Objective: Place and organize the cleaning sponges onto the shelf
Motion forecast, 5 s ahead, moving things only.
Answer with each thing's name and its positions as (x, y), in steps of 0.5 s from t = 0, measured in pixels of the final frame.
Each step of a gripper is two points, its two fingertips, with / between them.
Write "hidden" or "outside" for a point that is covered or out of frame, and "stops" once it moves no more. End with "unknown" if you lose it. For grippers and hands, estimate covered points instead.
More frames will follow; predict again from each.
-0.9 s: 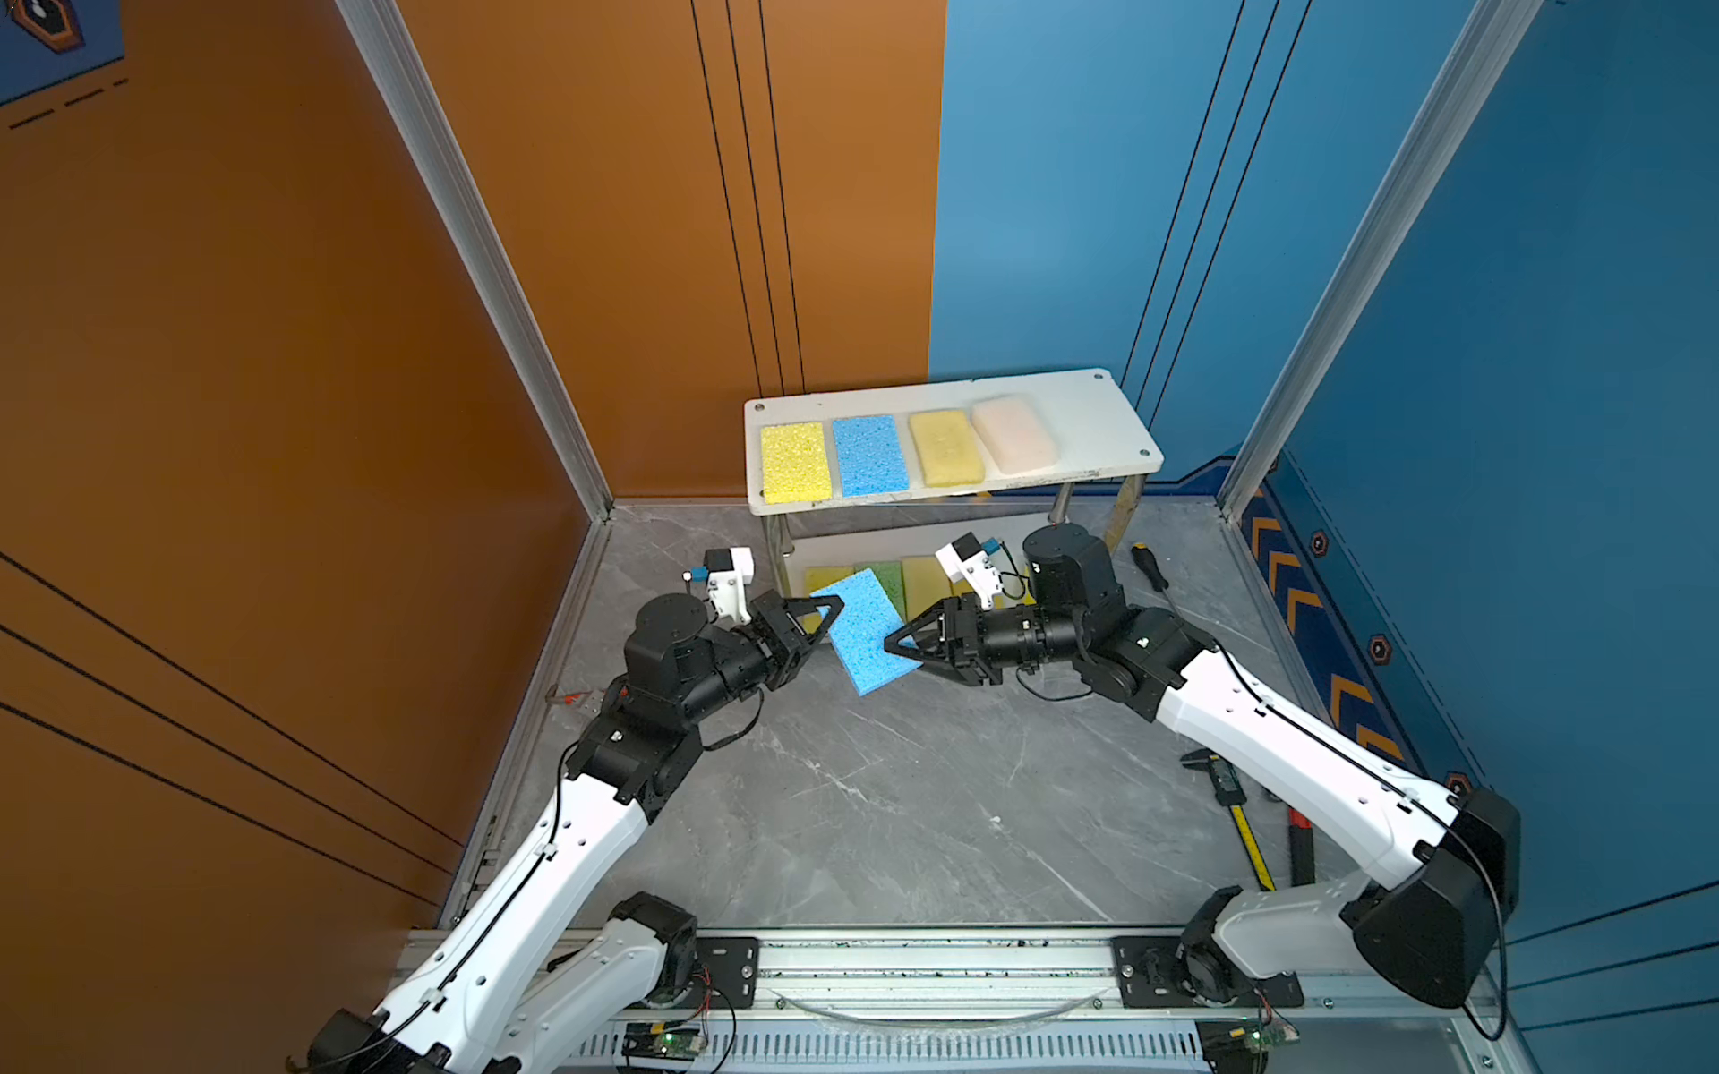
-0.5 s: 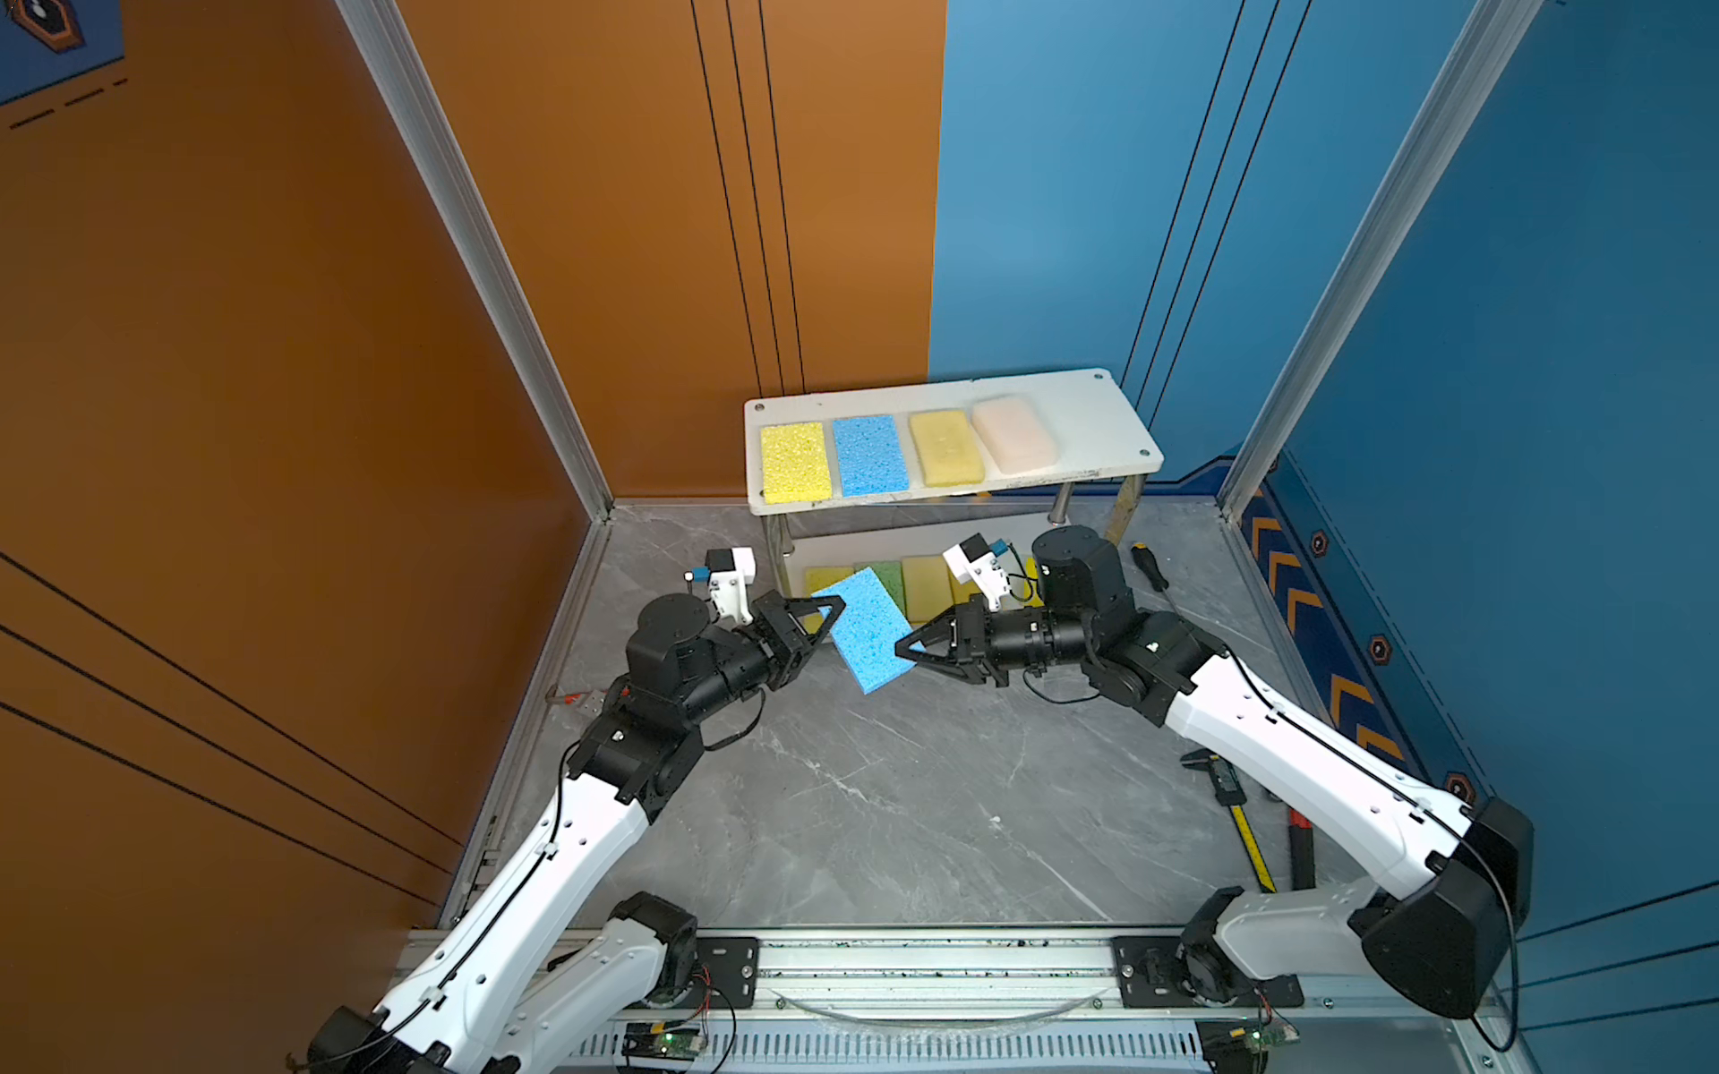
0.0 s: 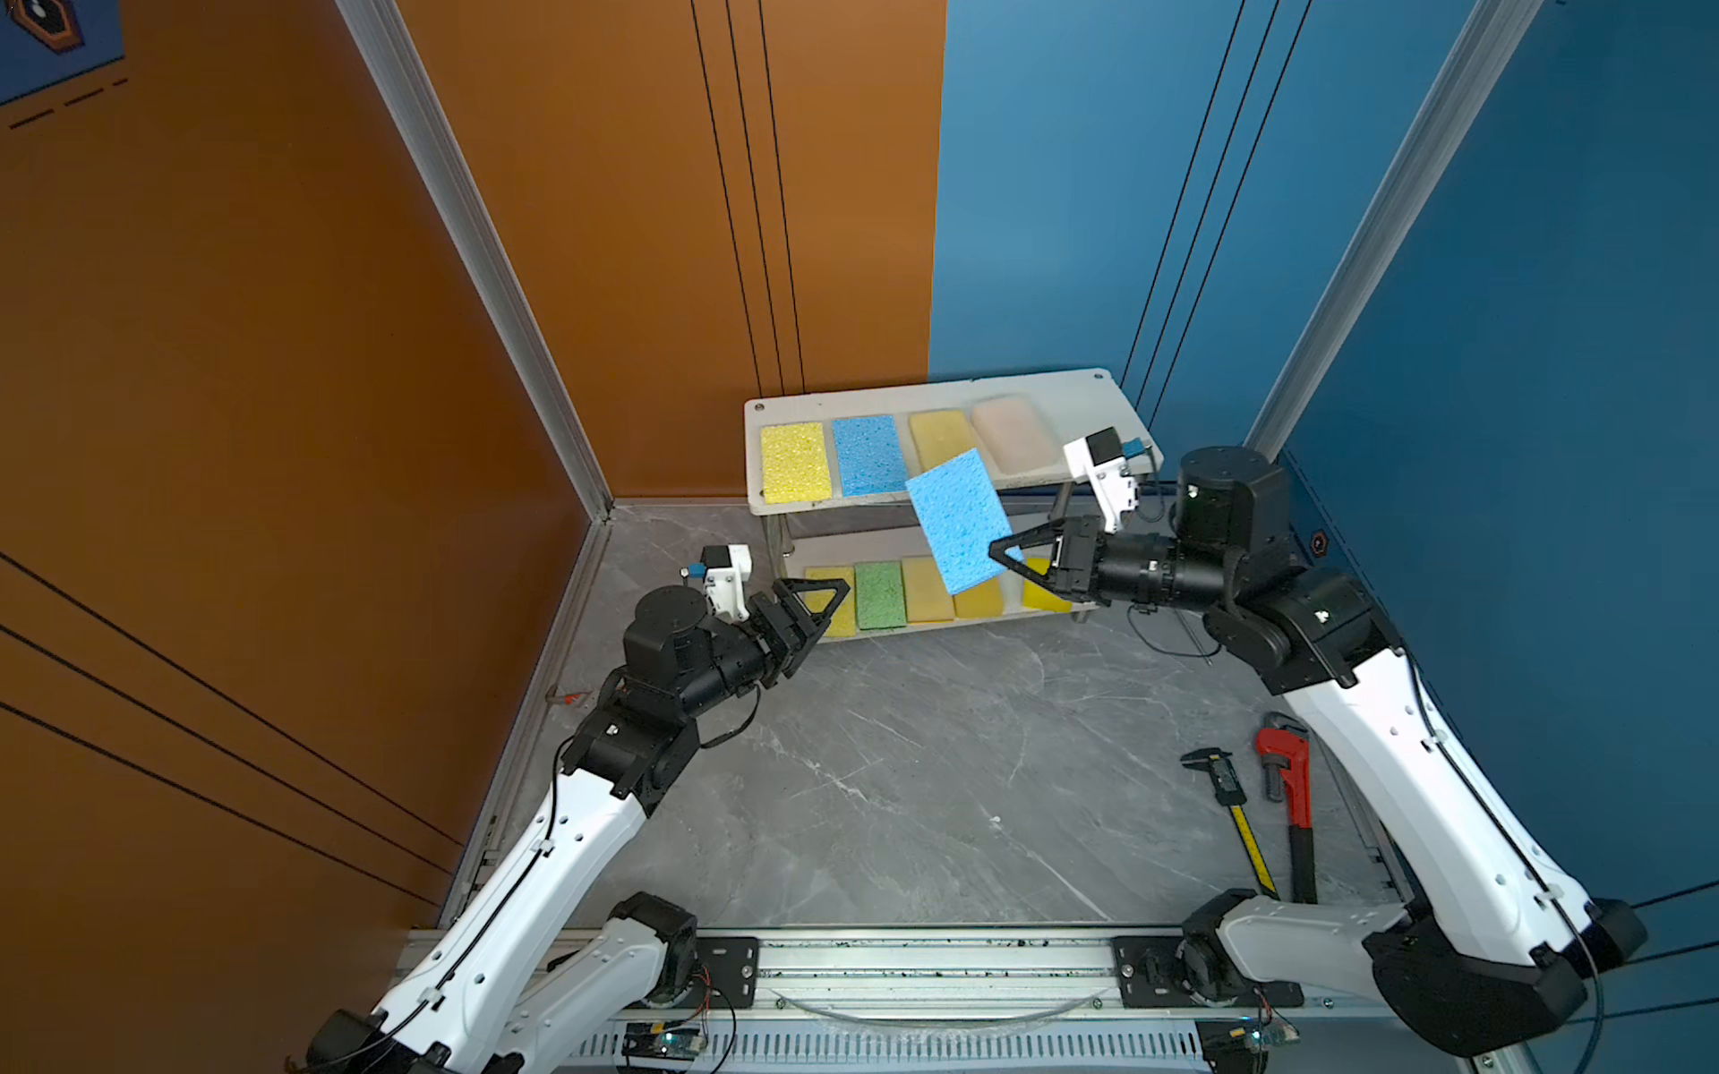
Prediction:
blue sponge: (962, 521) (1136, 400) (1123, 403) (1075, 415) (1085, 427) stops
robot's left gripper: (827, 616)/(845, 585) (812, 626)/(830, 593) (786, 632)/(802, 597) (774, 633)/(789, 597) (771, 635)/(785, 598) (754, 650)/(778, 615) (656, 692)/(712, 653) (632, 676)/(703, 650) (651, 666)/(718, 653) (674, 650)/(739, 647) (675, 642)/(739, 639)
robot's right gripper: (990, 551)/(995, 553) (1149, 434)/(1155, 439) (1135, 426)/(1140, 430) (1086, 432)/(1092, 437) (1101, 416)/(1144, 445) (1141, 429)/(1196, 458) (1192, 564)/(1260, 592) (1144, 640)/(1207, 657) (1109, 640)/(1171, 647) stops

